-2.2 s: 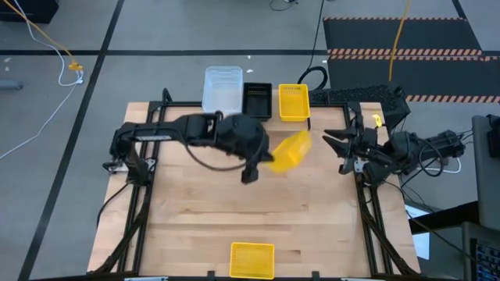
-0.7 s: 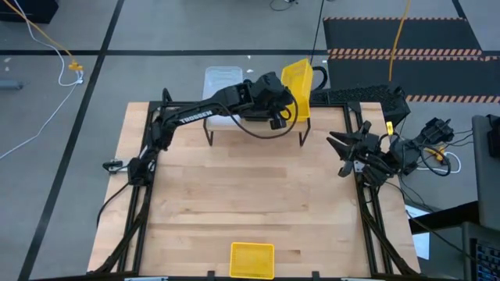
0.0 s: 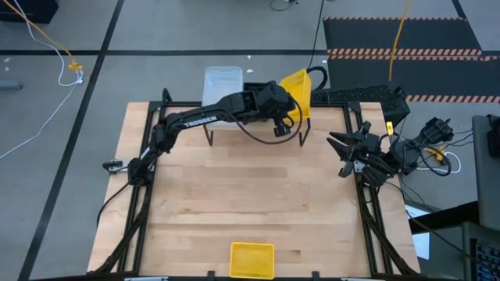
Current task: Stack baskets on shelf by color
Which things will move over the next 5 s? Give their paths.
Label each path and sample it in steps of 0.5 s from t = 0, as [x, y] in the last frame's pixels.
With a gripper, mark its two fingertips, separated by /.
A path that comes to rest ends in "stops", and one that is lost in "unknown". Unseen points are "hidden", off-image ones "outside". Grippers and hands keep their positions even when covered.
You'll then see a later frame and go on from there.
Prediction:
yellow plastic basket: [295, 91] [293, 99] stops
yellow plastic basket: [252, 260] [252, 260] [252, 260] [252, 260] [252, 260] [252, 260] [252, 260] [259, 252] [270, 240] [275, 234] [279, 229]
robot's left gripper: [289, 106]/[290, 107] [287, 103]/[289, 109] [283, 117]/[285, 129] [263, 158]/[263, 166] [235, 168]/[236, 176] [227, 226]/[223, 233] [234, 247]/[228, 253] [234, 249]/[228, 253] [249, 234]/[249, 235] [258, 229]/[256, 233] [262, 231]/[256, 239]
robot's right gripper: [328, 139]/[330, 135] [328, 139]/[330, 135] [327, 140]/[330, 135] [328, 142]/[330, 137] [330, 140]/[332, 135] [328, 141]/[331, 136] [322, 145]/[325, 141] [319, 148]/[321, 143] [318, 149]/[320, 145] [318, 157]/[320, 152] [319, 162]/[320, 157]

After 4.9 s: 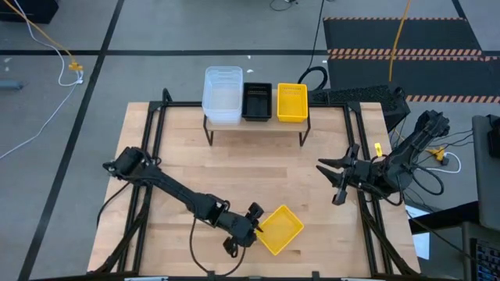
yellow plastic basket: [279, 229] [279, 229] [280, 229] [279, 211] [287, 153] [295, 95] [296, 90] [294, 94] [293, 98] stops
robot's left gripper: [263, 233]/[257, 240] [261, 234]/[258, 238] [264, 235]/[260, 241] [267, 225]/[267, 226] [287, 169]/[287, 170] [291, 100]/[291, 100] [293, 106]/[293, 107] [289, 106]/[289, 107] [288, 108]/[288, 111] [289, 115]/[289, 119] [253, 120]/[253, 121]
robot's right gripper: [319, 162]/[320, 157] [319, 162]/[320, 157] [319, 162]/[320, 157] [319, 163]/[320, 158] [320, 168]/[322, 162] [318, 171]/[319, 166] [318, 172]/[319, 166] [319, 170]/[321, 165] [319, 170]/[321, 164] [319, 170]/[321, 164] [304, 166]/[306, 161]

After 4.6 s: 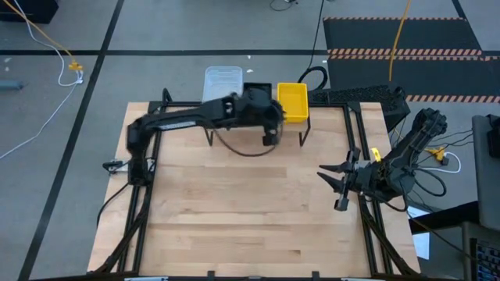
robot's left gripper: [286, 113]/[287, 118] [247, 134]/[247, 134] [215, 152]/[215, 152] [198, 152]/[198, 152] [190, 150]/[190, 151] [191, 152]/[191, 153] [197, 158]/[197, 158] [197, 164]/[197, 165] stops
robot's right gripper: [319, 169]/[321, 164] [303, 170]/[303, 165] [302, 173]/[302, 168] [316, 165]/[316, 160] [314, 165]/[314, 162] [310, 157]/[310, 157] [319, 156]/[319, 156] [320, 156]/[320, 156] [315, 163]/[315, 163] stops

